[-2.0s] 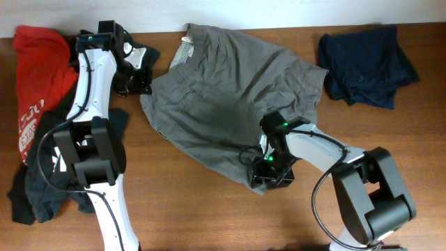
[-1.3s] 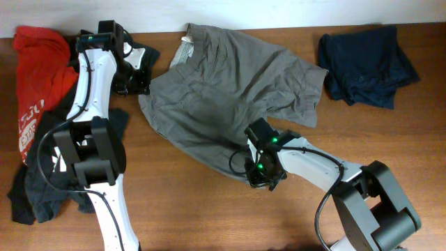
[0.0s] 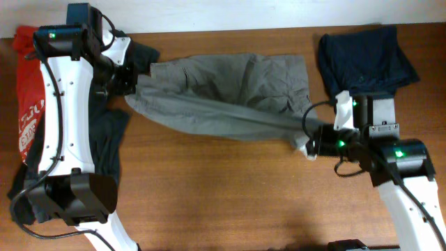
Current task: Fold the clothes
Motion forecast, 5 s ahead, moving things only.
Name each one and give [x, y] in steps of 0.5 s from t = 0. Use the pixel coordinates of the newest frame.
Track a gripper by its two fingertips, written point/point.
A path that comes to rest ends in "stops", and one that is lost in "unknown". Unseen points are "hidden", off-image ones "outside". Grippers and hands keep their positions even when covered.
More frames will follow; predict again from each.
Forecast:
grey shorts: [226, 98] [227, 93] [227, 90] [228, 85] [227, 81] stops
robot's left gripper: [134, 93]/[134, 93] [145, 69]/[145, 69] [150, 51]/[150, 51] [156, 54]/[156, 54] [132, 49]/[161, 48] [132, 64]/[163, 64] [125, 49]/[158, 50] [166, 44]/[197, 49] [189, 61]/[216, 66] [185, 68]/[212, 73] [172, 68]/[199, 71]
robot's right gripper: [317, 139]/[317, 139] [308, 100]/[308, 100] [302, 81]/[303, 81] [297, 70]/[297, 70] [287, 47]/[317, 47] [286, 60]/[316, 60] [278, 70]/[307, 68] [256, 58]/[284, 50] [236, 68]/[261, 60] [246, 69]/[271, 63] [282, 65]/[307, 64]

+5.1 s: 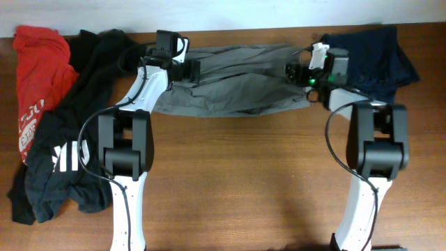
grey shorts: [226, 82] [226, 82] [224, 82] [224, 82] [224, 82] [224, 82] [227, 81] [222, 82] [214, 84] [215, 86] [229, 84]
robot's left gripper: [170, 69]/[197, 72] [163, 66]/[192, 69] [140, 64]/[171, 64] [134, 77]/[163, 74] [136, 91]/[162, 86] [138, 87]/[163, 83] [159, 84]/[165, 83] [163, 90]/[164, 90] [141, 78]/[142, 78] [148, 75]/[149, 75] [194, 60]/[195, 61]
robot's right gripper: [286, 66]/[310, 66] [290, 52]/[313, 52] [285, 74]/[285, 74] [287, 85]/[287, 85] [287, 87]/[287, 87] [287, 86]/[287, 86] [287, 86]/[287, 86] [287, 89]/[287, 89] [284, 94]/[285, 94] [273, 97]/[273, 97] [273, 97]/[273, 97]

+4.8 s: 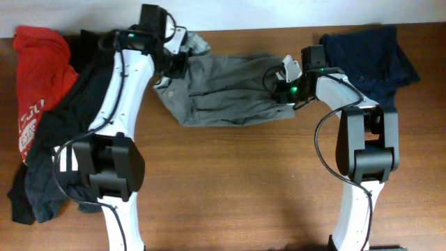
grey shorts: [224, 86] [237, 80] [244, 78] [247, 78] [249, 83] [249, 86] [248, 86] [247, 85] [247, 83] [249, 80] [252, 77]
robot's left gripper: [180, 70]/[181, 70] [214, 56]/[215, 56] [239, 54]/[241, 54] [251, 59]/[255, 60] [254, 63]/[258, 65] [245, 60]/[273, 71] [221, 45]/[251, 53] [184, 47]/[214, 52] [183, 48]/[213, 53] [183, 48]/[213, 54] [188, 49]/[217, 56]
robot's right gripper: [273, 97]/[273, 97] [270, 96]/[270, 96] [268, 95]/[268, 95] [267, 94]/[267, 94] [278, 94]/[278, 94] [317, 57]/[319, 58] [300, 78]/[321, 86] [278, 77]/[296, 80] [285, 70]/[288, 70] [286, 41]/[286, 41] [259, 54]/[281, 54]

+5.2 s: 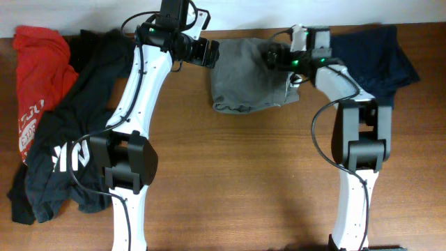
grey shorts: [253, 75] [253, 75] [253, 75] [254, 73] [291, 47] [324, 28] [353, 17] [365, 21] [364, 37] [361, 54] [362, 59]
folded navy garment: [366, 66] [366, 66] [366, 66] [366, 66] [366, 66] [366, 66] [366, 67] [365, 68] [363, 70] [356, 81] [354, 83]
robot's left gripper: [187, 49]/[217, 56] [176, 51]/[207, 58] [168, 56]/[199, 63] [168, 56]/[199, 63] [164, 55]/[196, 62] stops
robot's right gripper: [267, 54]/[289, 56] [286, 57]/[309, 62] [272, 73]/[291, 75] [275, 75]/[276, 75] [306, 33]/[307, 34] outside outside outside [382, 41]/[383, 42] [376, 73]/[377, 75] [362, 81]/[385, 101]

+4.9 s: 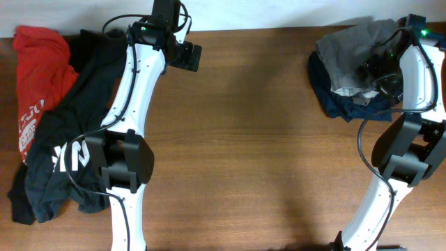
robot's right gripper: [363, 79]/[386, 102] [383, 49]/[396, 55] [369, 36]/[393, 40] [348, 63]/[376, 70] [357, 50]/[388, 57] [361, 10]/[400, 16] [295, 24]/[326, 25] [321, 10]/[361, 12] [361, 47]/[410, 50] [331, 135]/[369, 138] [321, 153]/[357, 155]

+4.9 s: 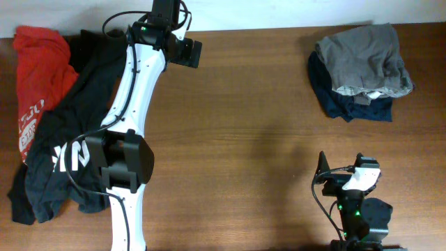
robot's left gripper: [163, 49]/[194, 56] [163, 49]/[195, 56] [163, 49]/[195, 56] [163, 49]/[195, 56] [173, 46]/[205, 54] [152, 34]/[188, 41] [120, 88]/[158, 91] [112, 134]/[152, 135] [107, 155]/[146, 152] [107, 162]/[145, 159] [107, 162]/[145, 159]

